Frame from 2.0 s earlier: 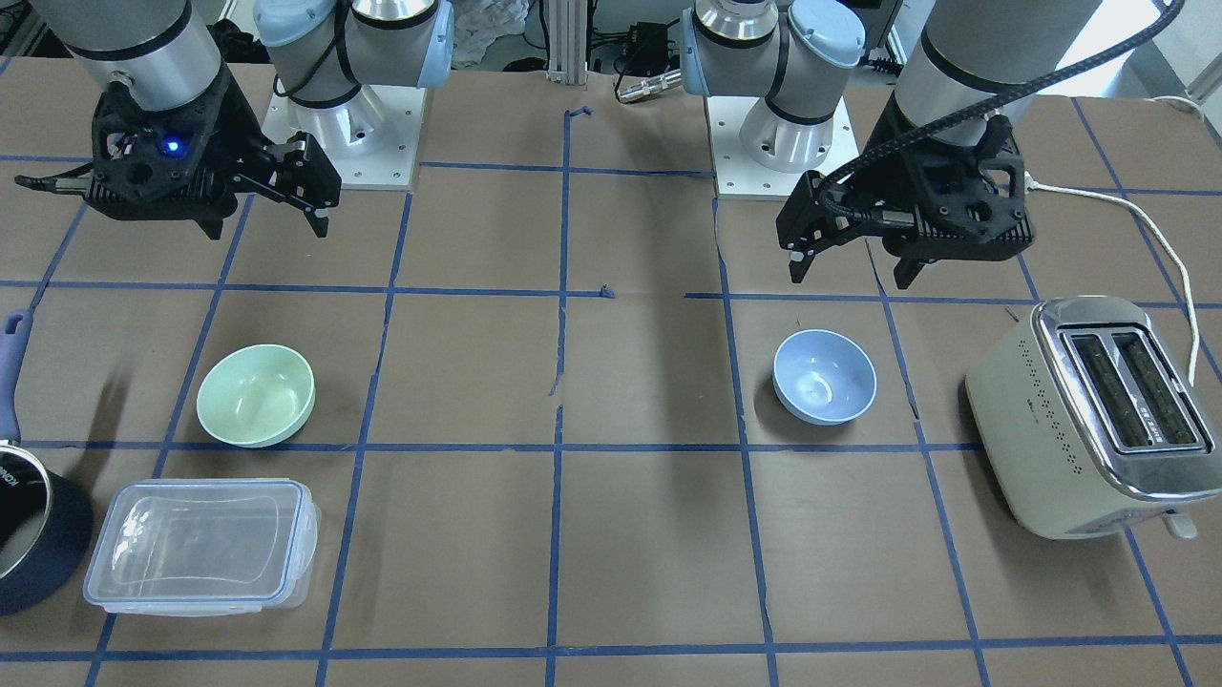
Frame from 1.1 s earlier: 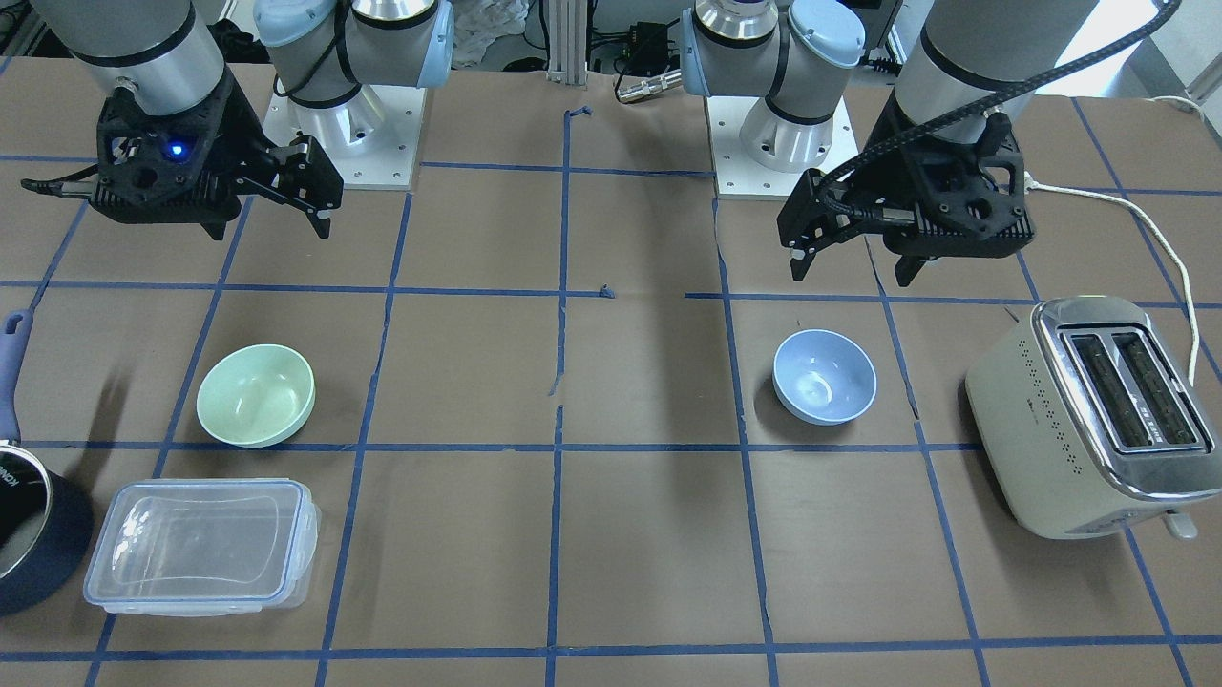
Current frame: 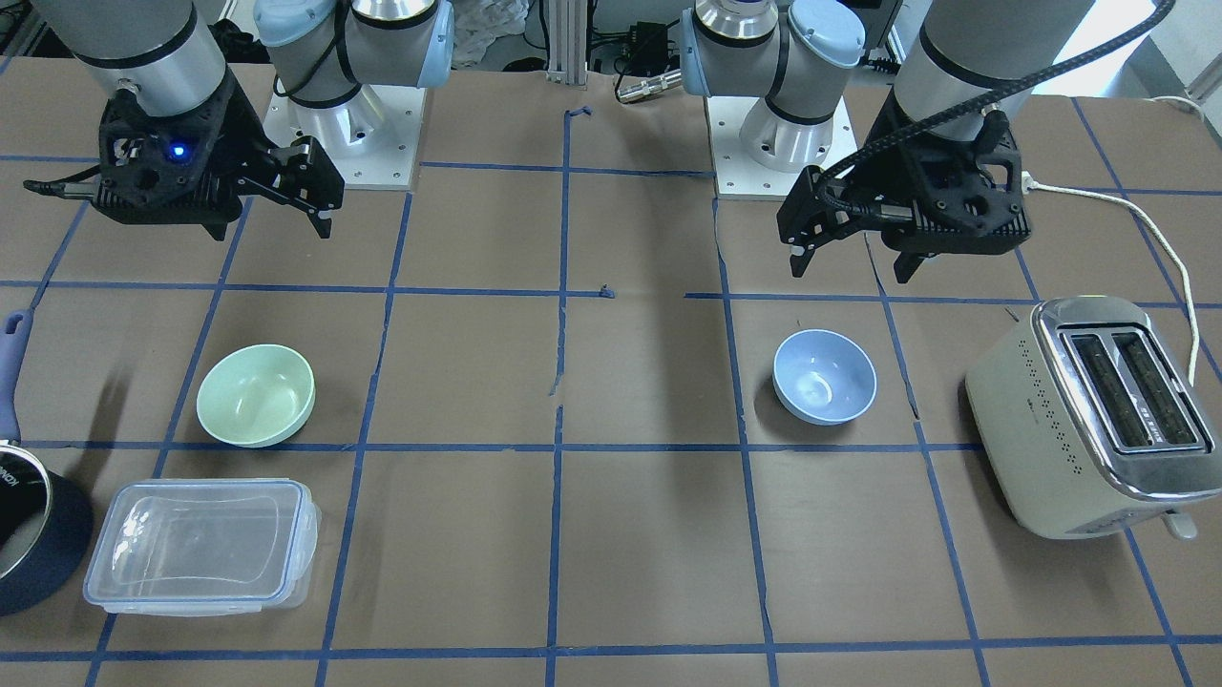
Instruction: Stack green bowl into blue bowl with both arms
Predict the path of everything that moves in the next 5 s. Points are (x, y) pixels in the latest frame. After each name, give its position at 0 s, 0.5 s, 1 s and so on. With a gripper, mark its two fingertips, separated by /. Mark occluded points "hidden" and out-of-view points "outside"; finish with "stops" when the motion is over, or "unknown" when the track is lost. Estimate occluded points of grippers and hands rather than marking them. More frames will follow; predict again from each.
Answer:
blue bowl: (825, 376) (825, 376) (825, 376) (825, 376) (825, 376) (822, 379) (818, 381) (801, 383) (703, 380) (614, 379) (580, 391)
robot's left gripper: (897, 269)/(802, 267) (897, 269)/(802, 266) (889, 282)/(796, 280) (848, 344)/(771, 344) (813, 369)/(748, 367) (806, 366)/(761, 365) (782, 370)/(778, 369) (754, 378)/(750, 377) (664, 374)/(660, 374) (565, 368)/(561, 368) (527, 378)/(523, 378)
robot's right gripper: (324, 233)/(228, 234) (324, 232)/(228, 234) (324, 233)/(228, 234) (325, 236)/(230, 237) (326, 236)/(231, 238) (323, 237)/(228, 237) (320, 244)/(227, 243) (307, 294)/(223, 289) (329, 348)/(253, 343) (336, 374)/(265, 369) (331, 395)/(260, 390)

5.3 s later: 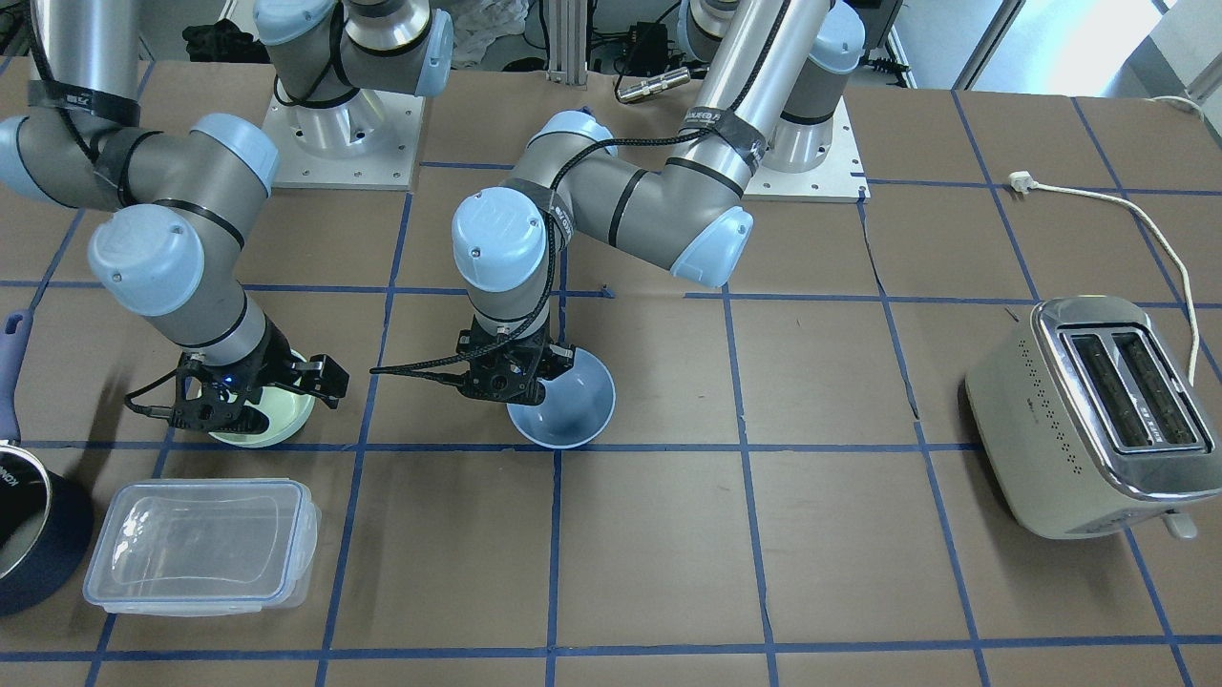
green bowl: (256, 395) (244, 403) (232, 410) (216, 417) (235, 423) (282, 429) (397, 405) (509, 380) (531, 382) (548, 385) (557, 390)
robot's left gripper: (533, 378)/(515, 376) (578, 379)/(504, 373) (681, 319)/(589, 315) (777, 256)/(686, 255) (824, 261)/(732, 256) (833, 269)/(739, 264) stops
robot's right gripper: (333, 402)/(262, 398) (334, 413)/(266, 409) (303, 415)/(281, 414) (276, 418)/(273, 418) (270, 419)/(266, 419) (347, 425)/(343, 425) (492, 410)/(488, 410) (572, 383)/(568, 383) (588, 388)/(584, 387) (608, 384)/(605, 384) (618, 391)/(599, 389)

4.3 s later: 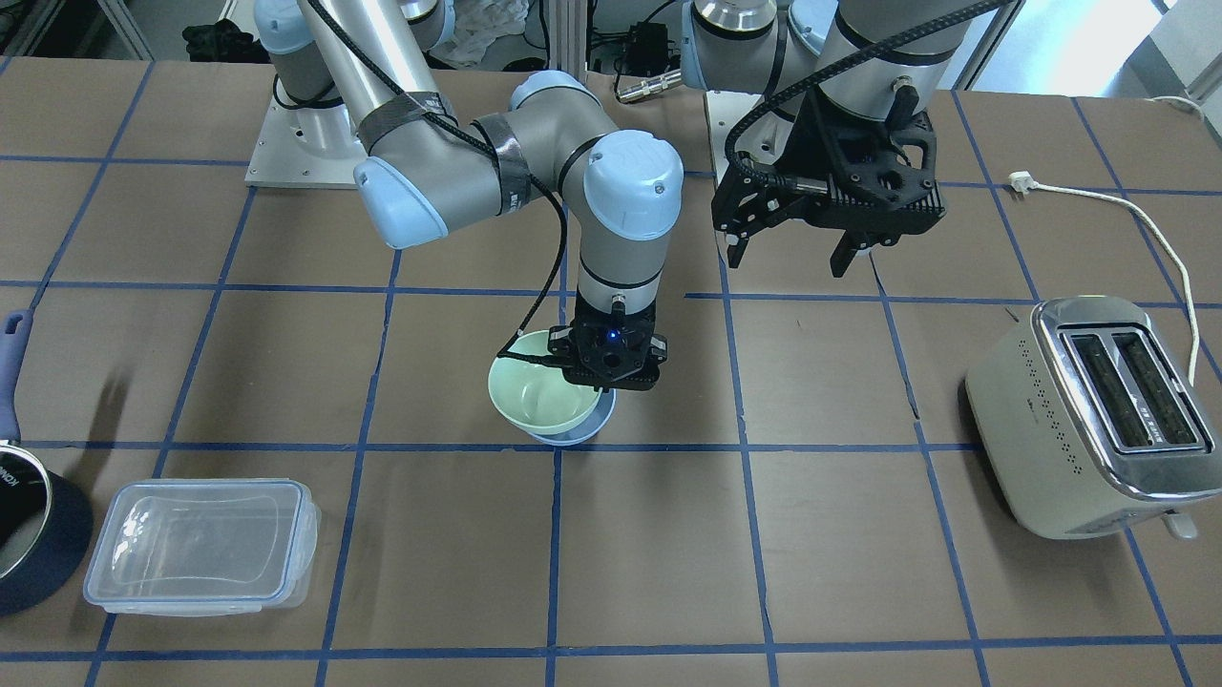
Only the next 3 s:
robot's right gripper: (600, 386)/(597, 386) (610, 387)/(605, 386) (626, 399)/(575, 394) (523, 425)/(443, 406) (385, 367)/(297, 352) (317, 283)/(225, 272) (313, 237)/(219, 226)

